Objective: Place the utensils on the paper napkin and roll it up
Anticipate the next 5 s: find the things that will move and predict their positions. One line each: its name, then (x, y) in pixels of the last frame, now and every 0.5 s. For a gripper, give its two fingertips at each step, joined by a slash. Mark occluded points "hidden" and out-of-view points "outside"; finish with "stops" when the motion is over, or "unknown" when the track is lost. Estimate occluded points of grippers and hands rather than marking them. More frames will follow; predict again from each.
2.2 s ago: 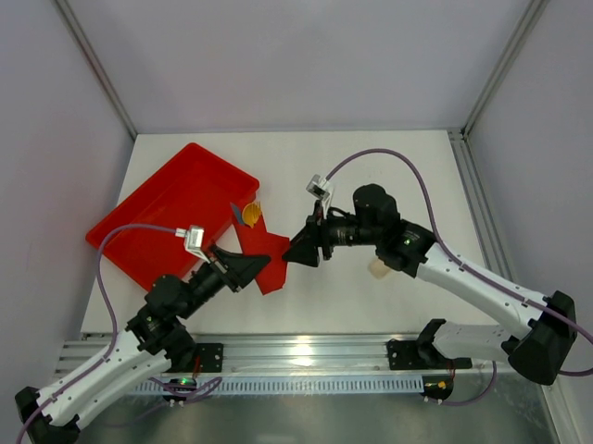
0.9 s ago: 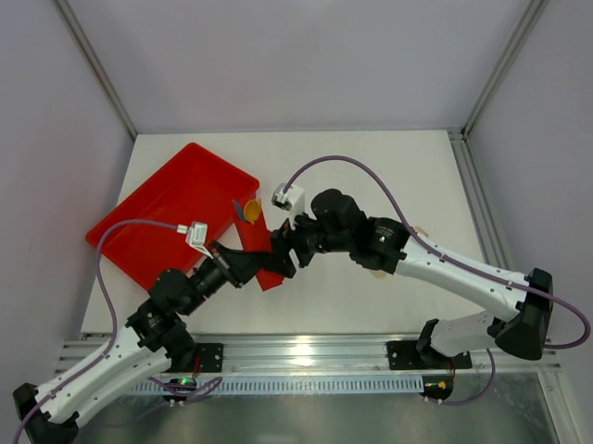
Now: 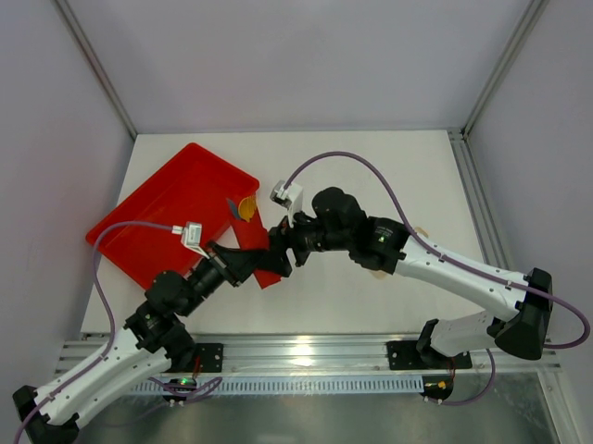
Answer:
robot's left gripper: (265, 249)/(266, 250) (264, 248)/(264, 248) (264, 248)/(265, 248) (263, 248)/(264, 248) (264, 248)/(264, 249) (265, 247)/(265, 248) (265, 247)/(266, 247) (263, 246)/(266, 248) (258, 247)/(264, 252) (246, 248)/(259, 257) (244, 249)/(259, 256)
robot's right gripper: (258, 265)/(271, 246) (258, 269)/(271, 251) (257, 276)/(269, 258) (257, 273)/(266, 256) (259, 268)/(264, 252) (256, 271)/(259, 257) (254, 272)/(255, 263) (255, 273)/(255, 268) (254, 275)/(254, 275) (254, 274)/(254, 274) (259, 270)/(259, 269)

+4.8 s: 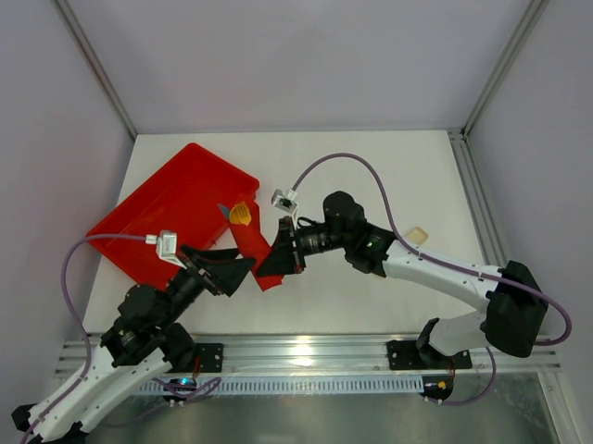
red napkin roll with utensils: (252, 245) (257, 247) (259, 250) (260, 254) (259, 255) (259, 255) (258, 254) (257, 254) (256, 255) (252, 255) (235, 236)
robot's left gripper: (240, 249)/(255, 257) (255, 246)/(267, 255) (266, 244)/(276, 253) (276, 238)/(284, 250) (279, 239)/(285, 251) (278, 243)/(280, 250) (280, 245)/(282, 252) (277, 250)/(277, 251) (277, 249)/(278, 250) (271, 251)/(272, 252) (248, 238)/(250, 238)
robot's right gripper: (256, 271)/(256, 271) (262, 272)/(262, 271) (265, 278)/(265, 277) (265, 284)/(265, 283) (265, 285)/(265, 284) (264, 284)/(264, 283) (263, 282)/(262, 282) (262, 281)/(262, 281) (262, 281)/(262, 280) (263, 278)/(267, 263) (289, 267)/(300, 252)

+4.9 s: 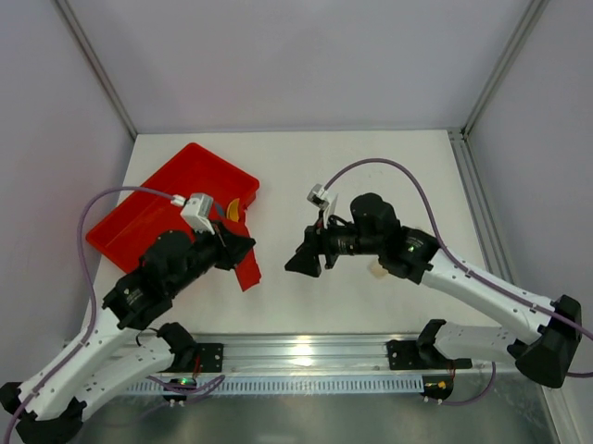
red napkin roll with utensils: (239, 244) (215, 199) (194, 194) (199, 203) (204, 212) (208, 218) (212, 221) (214, 223) (215, 224) (214, 223) (196, 202)
robot's left gripper: (252, 240)/(254, 240) (220, 195)/(222, 195) (201, 201)/(203, 201) (208, 212)/(209, 212) (215, 225)/(216, 225) (224, 230)/(225, 230) (226, 230)/(227, 230) (224, 228)/(229, 229) (223, 229)/(228, 229) (224, 230)/(225, 230) (202, 208)/(203, 208)
robot's right gripper: (286, 265)/(296, 251) (303, 283)/(313, 268) (314, 305)/(321, 289) (323, 320)/(328, 304) stops

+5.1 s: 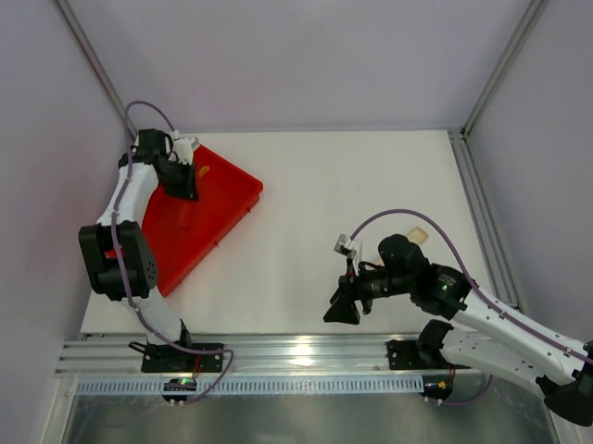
red napkin roll with utensils: (191, 195) (203, 188) (254, 220) (272, 229) (275, 228) (277, 228) (276, 226) (274, 224) (272, 226) stops
robot's left gripper: (198, 199)/(199, 200) (210, 184)/(211, 184) (268, 221)/(269, 221) (284, 229)/(284, 229) (285, 226)/(285, 226) (287, 227)/(288, 227) (287, 225)/(287, 226) (281, 231)/(283, 235) (284, 233)/(287, 235) (288, 232)/(288, 233) (280, 237)/(282, 239)
robot's right gripper: (324, 317)/(330, 301) (319, 310)/(327, 296) (294, 268)/(302, 257) (284, 248)/(290, 240) (283, 244)/(285, 237) (274, 254)/(274, 250) (272, 251)/(273, 250) (270, 247)/(270, 247) (269, 250)/(269, 250) stops

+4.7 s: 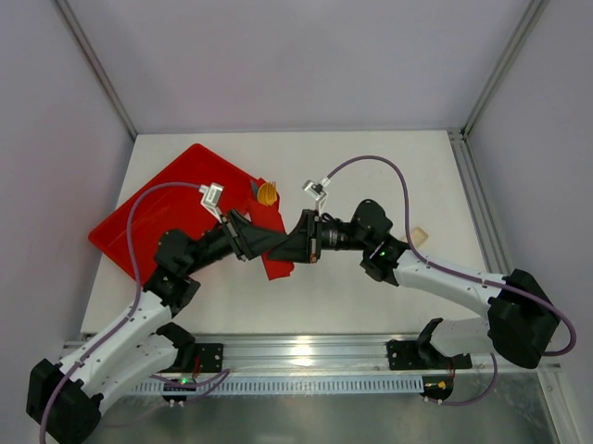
red napkin roll with utensils: (271, 229) (271, 230) (270, 231) (269, 232) (264, 231) (235, 218) (216, 206) (203, 196) (212, 213) (215, 220) (216, 222)
robot's left gripper: (285, 233)/(286, 235) (279, 237)/(281, 239) (281, 236)/(282, 237) (281, 236)/(281, 237) (276, 236)/(277, 237) (240, 227)/(241, 227) (209, 205)/(210, 205) (203, 204)/(204, 204) (216, 223)/(217, 223) (222, 229)/(223, 229) (224, 232)/(225, 232)
robot's right gripper: (268, 253)/(268, 253) (268, 254)/(268, 253) (267, 255)/(267, 255) (267, 256)/(267, 256) (268, 262)/(272, 252) (302, 265)/(316, 250) (312, 275)/(329, 261) (312, 249)/(333, 238) (314, 255)/(334, 247) stops

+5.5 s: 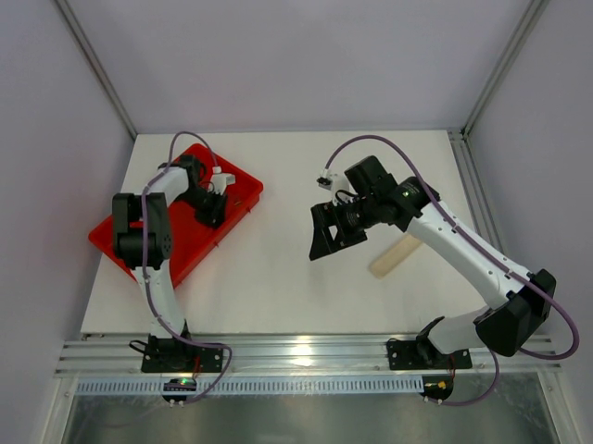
robot's left gripper: (224, 234)/(225, 234) (222, 233)/(224, 233) (221, 233)/(225, 234) (217, 232)/(225, 233) (209, 229)/(222, 232) (207, 227)/(220, 230) (212, 227)/(224, 230) (206, 221)/(219, 224) (203, 220)/(216, 224) (200, 217)/(210, 220) (202, 218)/(211, 220)

